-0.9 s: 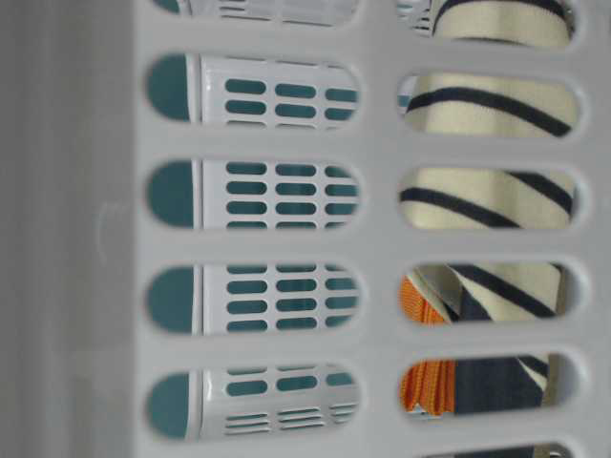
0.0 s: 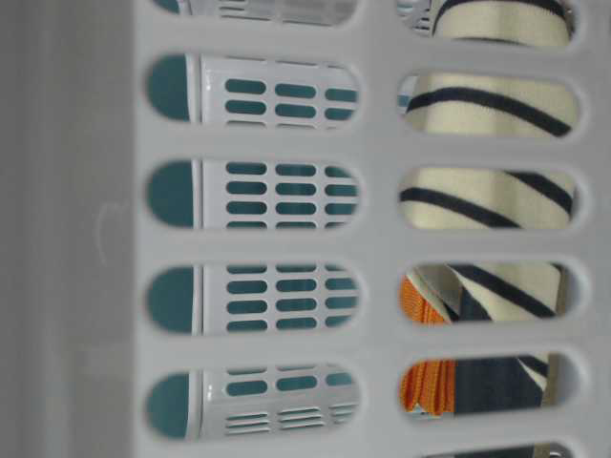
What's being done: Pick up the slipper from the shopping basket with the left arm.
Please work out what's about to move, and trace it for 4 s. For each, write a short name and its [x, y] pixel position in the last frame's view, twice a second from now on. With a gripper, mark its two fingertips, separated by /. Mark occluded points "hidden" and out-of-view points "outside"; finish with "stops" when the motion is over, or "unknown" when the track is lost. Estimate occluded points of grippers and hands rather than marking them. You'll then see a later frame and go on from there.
black and white robot gripper: outside [286, 189]/[294, 229] [517, 178]/[484, 229] [497, 175]/[473, 224] outside outside outside outside outside

